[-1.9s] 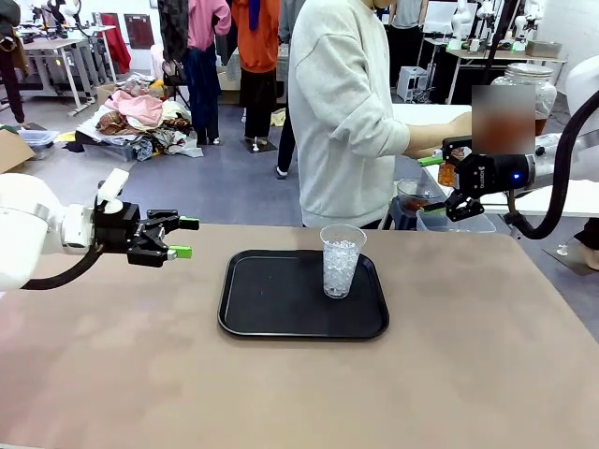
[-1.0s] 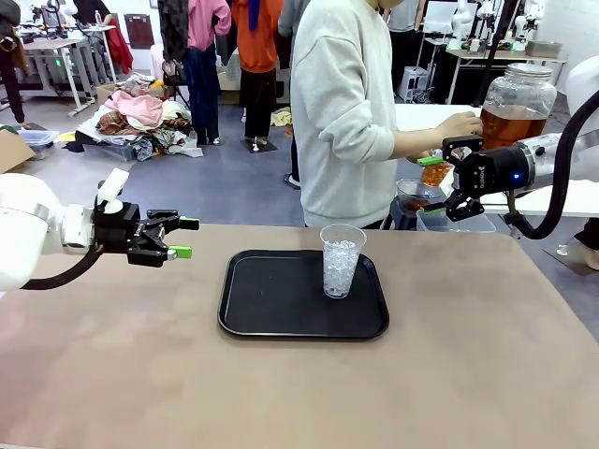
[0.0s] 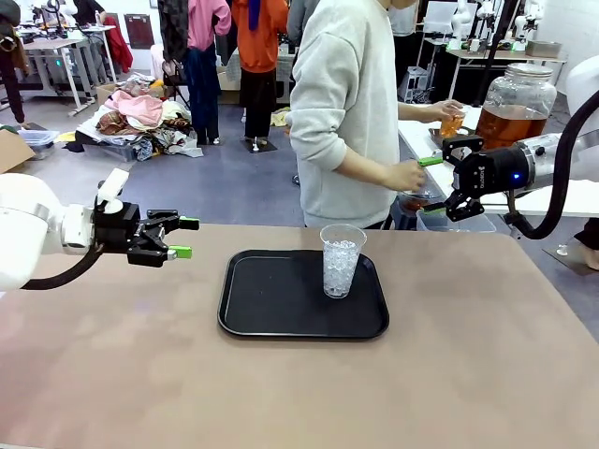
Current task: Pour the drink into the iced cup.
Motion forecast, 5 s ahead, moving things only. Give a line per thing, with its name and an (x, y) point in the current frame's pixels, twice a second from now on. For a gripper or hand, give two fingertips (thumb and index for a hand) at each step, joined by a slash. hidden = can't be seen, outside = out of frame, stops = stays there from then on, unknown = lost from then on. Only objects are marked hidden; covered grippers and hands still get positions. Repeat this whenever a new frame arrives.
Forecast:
plastic cup of amber tea: (451, 124) (464, 128) (467, 131) stops
hand on the left: (419, 170)/(423, 178) (397, 199)/(397, 210) (381, 218)/(377, 227) (377, 218)/(373, 227) (366, 221)/(361, 231) (336, 226)/(327, 237) (300, 224)/(292, 235) (264, 223)/(256, 233) (251, 224)/(245, 236) stops
hand on the right: (453, 115)/(464, 109) (466, 121)/(475, 117) (469, 126)/(476, 123) (464, 124)/(472, 121) (440, 145)/(439, 136) (404, 189)/(409, 188) (390, 198)/(397, 201) (377, 208)/(384, 214) (368, 199)/(372, 214) (354, 201)/(353, 230) (351, 203)/(349, 236)

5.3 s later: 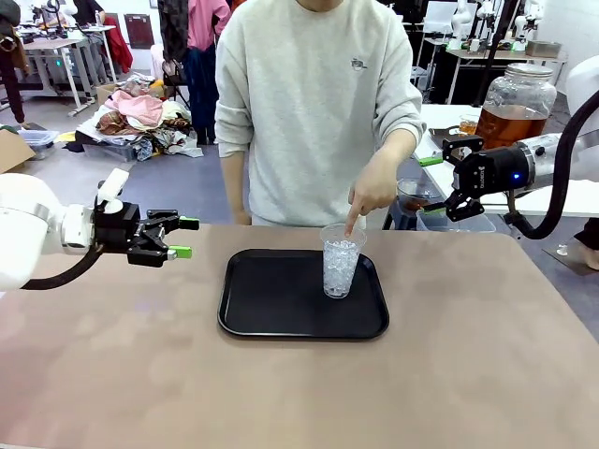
hand on the right: (350, 201)/(346, 235) (349, 196)/(345, 230) (345, 195)/(343, 230) (344, 195)/(341, 230) (343, 196)/(341, 230) (343, 195)/(342, 229) (343, 195)/(343, 228) (342, 195)/(342, 228) (342, 195)/(342, 227) (343, 191)/(342, 214) (344, 187)/(342, 202)
robot's right gripper: (424, 209)/(419, 165) (421, 195)/(423, 154) (420, 198)/(437, 171) (420, 199)/(436, 173) (415, 191)/(435, 177) (414, 198)/(427, 211) (410, 205)/(419, 226) (410, 206)/(419, 226) (389, 230)/(397, 255) (385, 226)/(388, 252) (383, 235)/(385, 260)

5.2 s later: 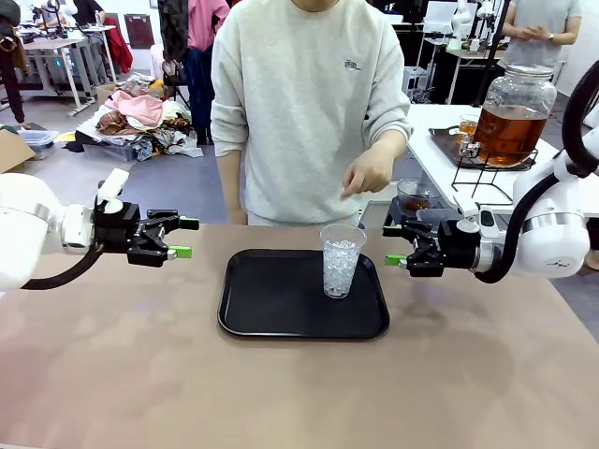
hand on the right: (344, 185)/(342, 197) (357, 212)/(360, 219) (362, 224)/(367, 230) stops
robot's right gripper: (383, 233)/(386, 258) (379, 236)/(382, 261) (368, 243)/(373, 268) (364, 246)/(369, 271) (360, 246)/(364, 271) (357, 247)/(362, 272) (349, 251)/(354, 276) (344, 254)/(349, 279) (339, 252)/(342, 276) (332, 251)/(333, 275) (326, 252)/(326, 275)

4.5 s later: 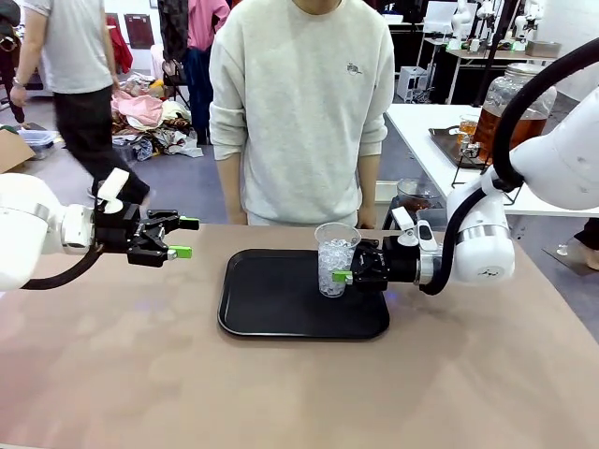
clear plastic cup with ice: (335, 260) (335, 260) (333, 259) (334, 251) (340, 217) (343, 188) stops
hand on the right: (358, 224)/(363, 232) (358, 224)/(363, 232) (358, 224)/(364, 232) (358, 224)/(363, 232) (359, 224)/(365, 232) (363, 224)/(368, 232) (363, 223)/(370, 231) (345, 189)/(374, 200) (320, 148)/(377, 165) (316, 159)/(368, 178) (317, 160)/(365, 179)
robot's right gripper: (332, 251)/(333, 275) (326, 252)/(326, 275) (322, 254)/(322, 271) (322, 250)/(322, 265) (328, 213)/(329, 227) (328, 180)/(329, 193) stops

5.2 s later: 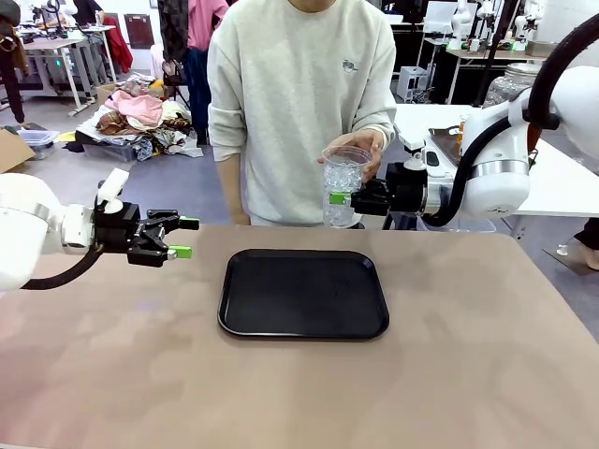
clear plastic cup with ice: (343, 186) (343, 185) (343, 181) (342, 181) (342, 181) (344, 182) (345, 183) (356, 175) (367, 167) (388, 164) (416, 164)
hand on the left: (250, 226)/(243, 239) (250, 226)/(243, 239) (249, 226)/(242, 239) (248, 226)/(242, 239) (248, 226)/(241, 239) (249, 226)/(242, 239) (250, 226)/(243, 239) (269, 226)/(262, 238) (287, 226)/(281, 238) (346, 199)/(342, 210) (431, 155)/(432, 163)
hand on the right: (318, 160)/(364, 179) (318, 159)/(364, 178) (318, 155)/(363, 174) (318, 155)/(363, 173) (317, 154)/(362, 172) (320, 155)/(365, 174) (322, 156)/(366, 175) (338, 150)/(376, 169) (355, 143)/(385, 162) (377, 143)/(406, 158) (403, 148)/(433, 155)
robot's right gripper: (328, 183)/(330, 196) (328, 183)/(330, 196) (333, 184)/(337, 201) (366, 185)/(370, 202) (397, 197)/(404, 215) (406, 210)/(415, 231) stops

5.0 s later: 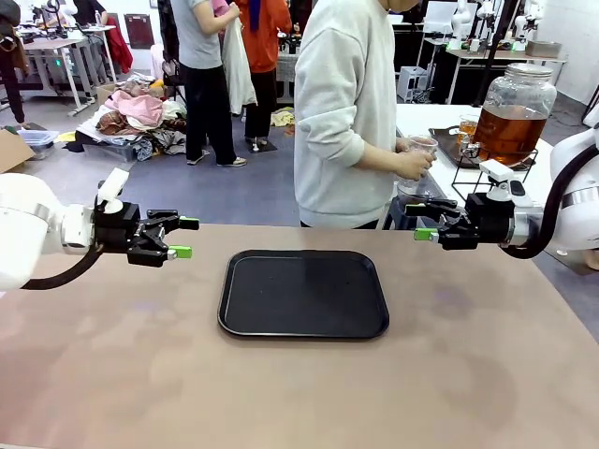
clear plastic cup with ice: (416, 164) (429, 167) (442, 170) (447, 171) stops
hand on the left: (431, 155)/(432, 163) (447, 143)/(451, 149) (464, 130)/(469, 135) (472, 124)/(478, 129) (475, 123)/(481, 127) stops
hand on the right: (403, 148)/(433, 155) (420, 153)/(446, 154) (436, 158)/(458, 154) (443, 160)/(463, 153) stops

